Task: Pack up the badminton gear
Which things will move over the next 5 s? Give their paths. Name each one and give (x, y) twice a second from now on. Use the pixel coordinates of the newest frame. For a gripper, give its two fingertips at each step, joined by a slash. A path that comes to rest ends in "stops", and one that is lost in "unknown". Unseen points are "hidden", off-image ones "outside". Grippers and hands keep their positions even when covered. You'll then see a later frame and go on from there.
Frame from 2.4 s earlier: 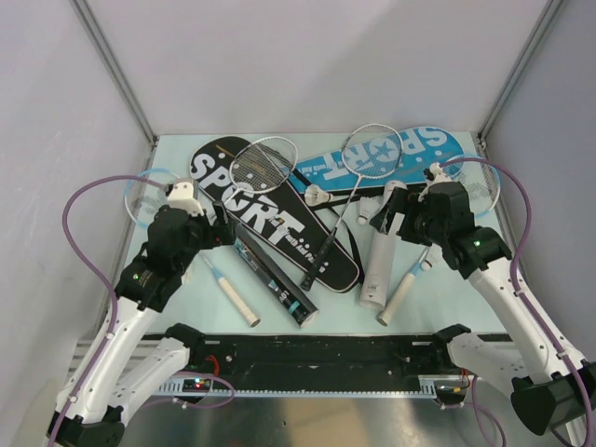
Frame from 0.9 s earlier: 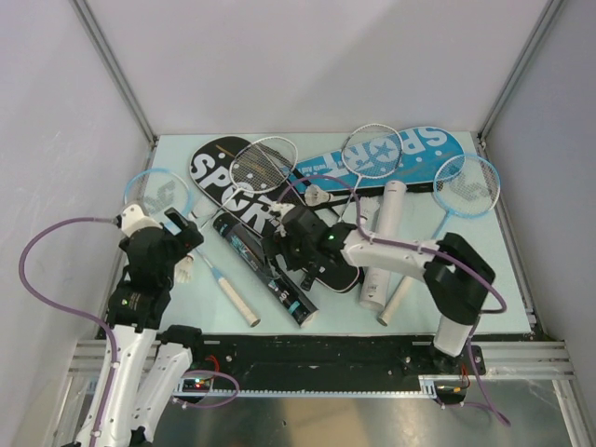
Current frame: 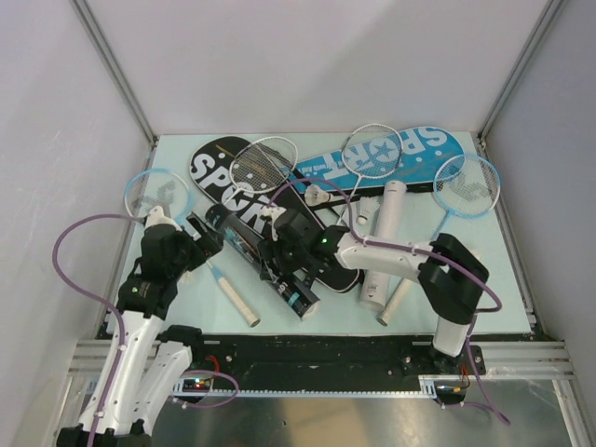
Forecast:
black shuttlecock tube: (263, 261) (257, 257) (253, 253) (246, 246) (235, 235) (226, 229) (225, 231) stops
clear round tube lid: (212, 210) (205, 200) (199, 193) (186, 191) (162, 195) (147, 202) (146, 204) stops
robot's left gripper: (196, 252)/(220, 235) (220, 246)/(239, 228) (238, 241)/(248, 226) (235, 238)/(244, 223) (217, 225)/(222, 208) (211, 224)/(212, 206) stops
robot's right gripper: (263, 277)/(280, 267) (259, 272)/(275, 262) (253, 272)/(269, 263) (272, 261)/(291, 252) (310, 260)/(321, 259) (305, 255)/(310, 256) (298, 257)/(302, 257) (300, 255)/(304, 256) (308, 247)/(313, 249) (305, 249)/(309, 251) (310, 250)/(310, 250)

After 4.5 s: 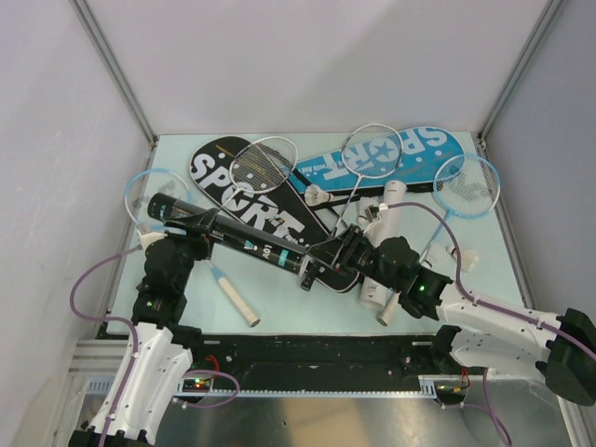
black shuttlecock tube: (228, 234) (228, 234) (228, 234) (230, 233) (235, 231) (238, 227) (233, 226) (243, 220) (256, 224) (267, 227) (290, 228)
clear round tube lid: (153, 205) (150, 206) (150, 205) (154, 204) (154, 207) (155, 208) (150, 211) (173, 171) (198, 160) (222, 150) (235, 164)
robot's left gripper: (215, 228)/(215, 210) (212, 228)/(212, 210) (212, 228)/(212, 210) (215, 228)/(215, 210) (215, 226)/(213, 208) (228, 225)/(227, 208) (216, 225)/(216, 207) (227, 214)/(236, 201) (258, 217)/(271, 214) (265, 210)/(276, 210) (241, 202)/(262, 209)
robot's right gripper: (305, 249)/(308, 251) (313, 248)/(313, 248) (324, 246)/(325, 247) (305, 254)/(308, 256) (308, 246)/(308, 246) (339, 239)/(339, 239) (349, 235)/(350, 236) (329, 235)/(340, 230) (286, 272)/(296, 252) (272, 274)/(281, 258) (310, 241)/(318, 228)

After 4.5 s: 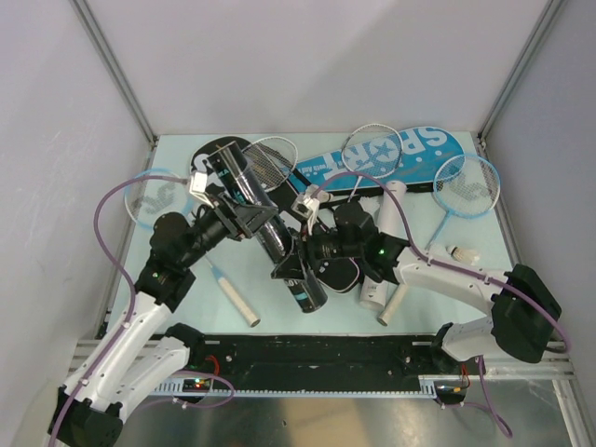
black shuttlecock tube: (267, 227) (292, 228) (316, 228) (320, 235) (322, 241) (324, 243) (325, 245) (327, 246) (329, 247) (329, 245) (332, 242)
clear round tube lid: (222, 150) (236, 165) (250, 180) (249, 195) (247, 209) (247, 213) (248, 217) (248, 220) (249, 223) (249, 220) (245, 209)
robot's left gripper: (264, 209)/(275, 208) (235, 201)/(256, 210) (221, 186)/(241, 193) (250, 203)/(257, 205) (254, 206)/(254, 206) (250, 207)/(250, 207) (235, 199)/(235, 199) (240, 208)/(250, 209) (256, 217)/(259, 217) (260, 211)/(260, 211) (244, 196)/(244, 196)
robot's right gripper: (273, 271)/(280, 258) (318, 245)/(325, 230) (336, 265)/(342, 243) (337, 276)/(341, 253) (344, 274)/(348, 250) (345, 270)/(349, 246) (353, 272)/(357, 249) (353, 274)/(356, 249) (353, 277)/(356, 252) (354, 273)/(357, 249) (356, 269)/(361, 244)

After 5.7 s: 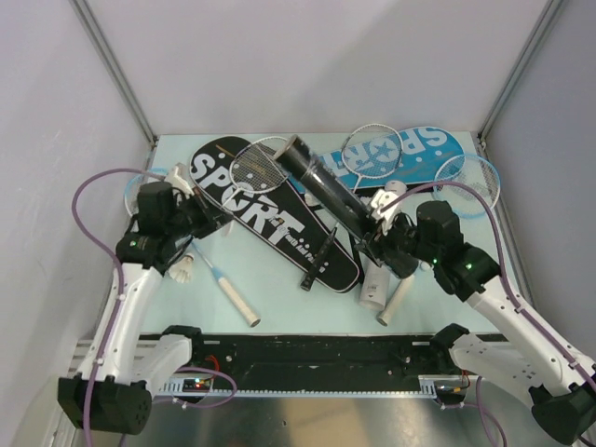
black shuttlecock tube: (346, 207) (367, 179) (377, 176) (386, 174) (392, 174) (380, 185) (355, 217) (344, 230) (336, 239) (332, 243) (325, 245)
clear round tube lid: (226, 226) (242, 248) (245, 256) stops
white feather shuttlecock: (318, 196) (318, 196) (318, 196) (318, 196) (318, 195) (314, 189) (279, 181) (264, 200) (256, 219) (261, 229) hidden
robot's left gripper: (233, 216)/(233, 216) (249, 240)/(249, 240) (248, 248)/(261, 244) (293, 199)/(307, 198) (314, 198)/(326, 197) (320, 189)/(320, 189) (283, 181)/(283, 181) (253, 199)/(253, 199) (254, 221)/(254, 221) (261, 231)/(261, 231) (269, 238)/(269, 238)
robot's right gripper: (357, 244)/(370, 223) (360, 222)/(380, 206) (367, 218)/(388, 204) (373, 219)/(394, 204) (378, 218)/(401, 203) (375, 223)/(396, 208) (369, 247)/(385, 225) (375, 256)/(386, 233) (371, 258)/(379, 234) (362, 259)/(369, 234) (352, 259)/(358, 234)

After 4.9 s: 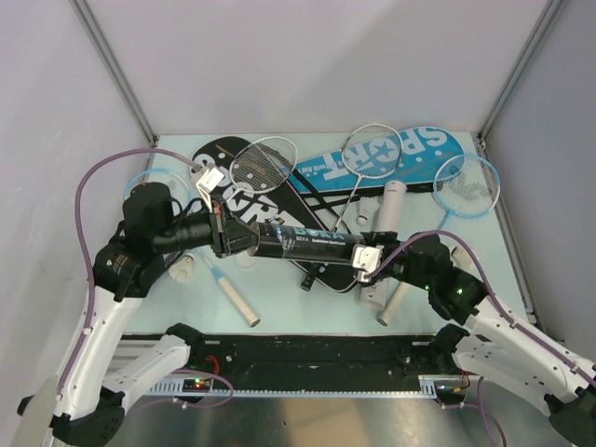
black shuttlecock tube: (326, 246) (321, 244) (319, 243) (313, 244) (312, 246) (311, 249) (311, 250) (307, 253) (318, 248) (327, 243) (323, 245)
white feather shuttlecock: (183, 268) (183, 268) (183, 268) (183, 268) (183, 268) (183, 268) (184, 264) (188, 243) (215, 221) (241, 223) (252, 234)
robot's left gripper: (268, 237)/(268, 237) (267, 233)/(271, 235) (222, 198)/(245, 204) (174, 229)/(195, 212) (172, 279)/(179, 258) (173, 274)/(175, 258) (177, 258)/(177, 258) (176, 239)/(176, 239) (216, 213)/(216, 213) (240, 219)/(240, 219) (258, 232)/(258, 232)
robot's right gripper: (353, 259)/(359, 234) (346, 257)/(352, 233) (345, 258)/(352, 233) (332, 267)/(340, 242) (330, 268)/(337, 241) (329, 271)/(336, 244) (329, 271)/(335, 245) (328, 272)/(335, 245) (355, 264)/(361, 240) (363, 259)/(369, 236) (355, 262)/(360, 238)

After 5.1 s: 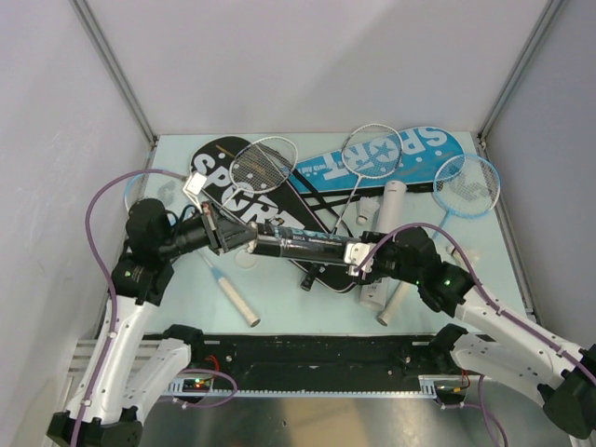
black shuttlecock tube: (322, 246) (321, 246) (321, 243) (319, 239) (327, 232) (335, 227) (349, 218) (364, 206) (376, 196) (351, 205) (323, 216)
clear round tube lid: (246, 257) (246, 257) (246, 257) (246, 257) (246, 257) (246, 257) (246, 257) (250, 269) (257, 289) stops
robot's left gripper: (261, 232)/(261, 232) (273, 235)/(273, 235) (262, 220)/(270, 223) (238, 202)/(253, 206) (219, 204)/(238, 201) (227, 237)/(230, 236) (231, 248)/(231, 248) (248, 259)/(248, 259) (262, 259)/(267, 257) (267, 202)/(286, 214) (306, 206)/(319, 227)
robot's right gripper: (353, 263)/(358, 239) (346, 261)/(351, 237) (346, 258)/(353, 234) (346, 258)/(352, 234) (350, 254)/(360, 230) (344, 251)/(357, 226) (352, 245)/(369, 220) (363, 234)/(384, 213) (361, 235)/(381, 216) (324, 253)/(340, 238) (302, 259)/(316, 244)

